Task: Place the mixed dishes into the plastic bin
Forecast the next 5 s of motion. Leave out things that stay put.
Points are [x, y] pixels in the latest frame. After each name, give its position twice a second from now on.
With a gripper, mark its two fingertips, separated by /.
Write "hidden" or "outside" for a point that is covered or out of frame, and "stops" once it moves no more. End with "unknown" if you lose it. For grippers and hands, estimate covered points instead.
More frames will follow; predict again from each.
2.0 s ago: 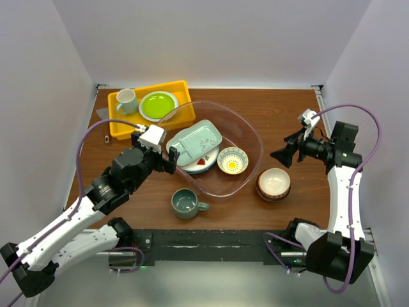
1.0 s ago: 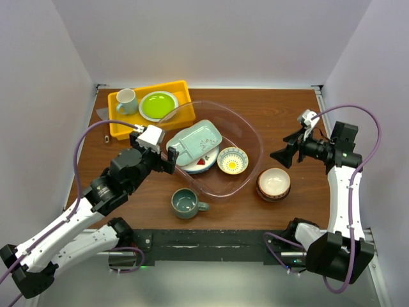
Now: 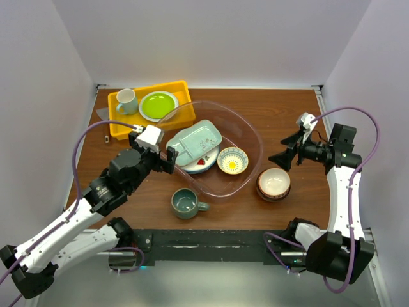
robot's left gripper: [153, 141]/[177, 151] [153, 141]/[176, 151] [153, 141]/[176, 151] [152, 141]/[175, 150] [149, 140]/[173, 149] [146, 140]/[170, 148] stops
robot's right gripper: [269, 157]/[280, 142] [269, 158]/[280, 142] [269, 158]/[279, 142] [269, 160]/[279, 144] [272, 163]/[282, 145] [272, 170]/[281, 150] [275, 172]/[285, 152] [278, 174]/[288, 153] [281, 174]/[292, 154] [284, 172]/[296, 158] [281, 173]/[290, 165]

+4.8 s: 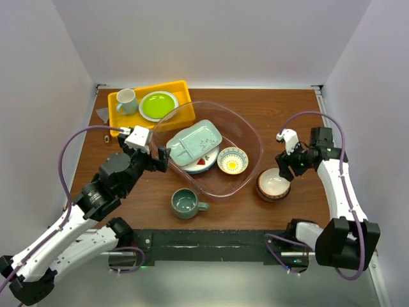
cream bowl with orange rim: [274, 182] [275, 182] [277, 179] [279, 173] [280, 169] [280, 166] [279, 164] [277, 165] stops
robot's left gripper: [145, 140]/[169, 148] [145, 140]/[169, 148] [144, 140]/[169, 148] [144, 140]/[169, 148] [146, 140]/[170, 148] [164, 143]/[185, 153] [191, 158]/[209, 168] [207, 166]/[226, 177] [214, 168]/[232, 180] [216, 168]/[235, 180] [219, 168]/[237, 180]
robot's right gripper: [280, 175]/[291, 165] [284, 172]/[289, 168] [287, 171]/[287, 171] [290, 161]/[290, 161] [291, 157]/[291, 157] [292, 153]/[292, 153] [289, 151]/[289, 151] stops

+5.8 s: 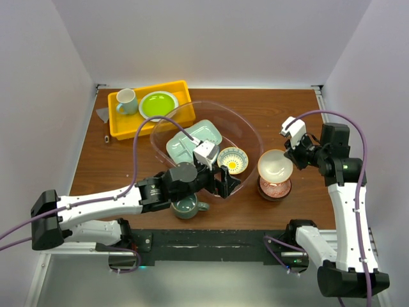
cream bowl with orange rim: [275, 166] [275, 167] [275, 167] [275, 167] [275, 167] [274, 168] [273, 168] [265, 168] [253, 168] [233, 157] [218, 152]
robot's left gripper: [221, 169]/[240, 180] [226, 172]/[245, 183] [229, 175]/[248, 186] [232, 175]/[251, 186] [235, 174]/[255, 185] [241, 171]/[262, 181] [246, 163]/[262, 168] [252, 161]/[252, 161] [240, 162]/[240, 162] [220, 150]/[220, 150] [204, 146]/[204, 146]
robot's right gripper: [286, 153]/[286, 153] [286, 153]/[286, 153] [286, 153]/[286, 153] [286, 154]/[286, 153] [285, 154]/[286, 154] [284, 154]/[284, 154] [283, 154]/[283, 154] [279, 157]/[279, 157] [268, 167]/[280, 147] [271, 158]/[288, 137] [275, 148]/[295, 133]

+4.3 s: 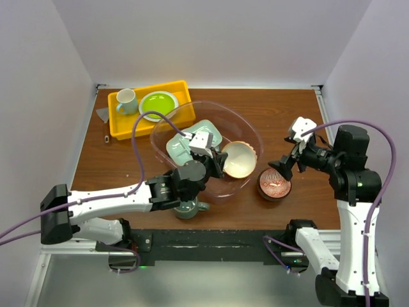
cream bowl with orange rim: [239, 159] [220, 152] [213, 152] [212, 151] [215, 149] [222, 146] [230, 155] [233, 156] stops
robot's left gripper: [225, 152]/[225, 152] [206, 146]/[206, 146] [200, 146]/[200, 146] [200, 146]/[200, 146] [200, 146]/[200, 146] [211, 141]/[212, 141] [219, 151]/[219, 151] [221, 151]/[223, 151] [219, 148]/[228, 151] [207, 130]/[227, 138] [177, 129]/[199, 138]
robot's right gripper: [269, 161]/[285, 139] [275, 147]/[296, 131] [275, 149]/[295, 137] [275, 150]/[295, 139] [275, 149]/[295, 138] [275, 149]/[295, 138] [275, 149]/[295, 138] [275, 149]/[295, 138] [275, 149]/[295, 138] [273, 152]/[291, 139] [270, 158]/[286, 142]

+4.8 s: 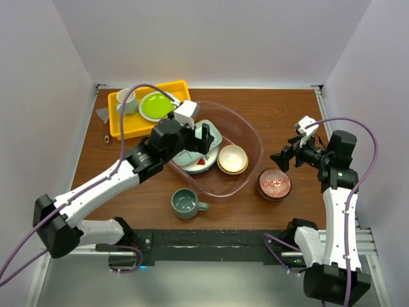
red patterned bowl: [275, 184] [275, 184] [275, 184] [275, 184] [275, 183] [276, 182] [276, 182] [275, 182] [276, 181] [277, 178] [277, 173]
robot's left gripper: [191, 129]/[213, 137] [163, 132]/[186, 141] [156, 140]/[179, 149] stops
robot's right gripper: [271, 155]/[288, 140] [270, 161]/[285, 145] [273, 165]/[286, 151] [276, 174]/[290, 163] [279, 173]/[290, 165] [281, 174]/[286, 171] [283, 171]/[288, 167] [281, 174]/[289, 168] [283, 172]/[287, 169] [287, 167]/[289, 166] [288, 163]/[289, 163]

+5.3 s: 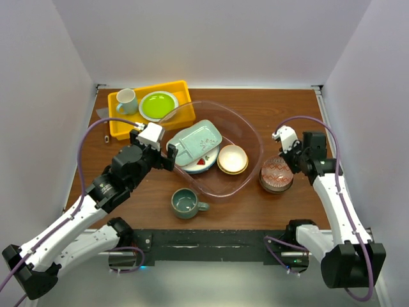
red patterned bowl: [277, 171] [278, 165] [279, 159] [279, 155] [276, 157] stops
robot's left gripper: [153, 140]/[176, 149] [155, 139]/[178, 149] [157, 139]/[179, 149] [163, 139]/[184, 149] [175, 144]/[194, 155] [189, 150]/[205, 159] [207, 162]/[221, 174] [217, 162]/[233, 175] [221, 163]/[239, 176] stops
robot's right gripper: [289, 162]/[289, 161] [297, 149]/[297, 148] [296, 145]/[297, 144] [294, 145]/[295, 144] [291, 148]/[292, 148] [288, 150]/[289, 149] stops

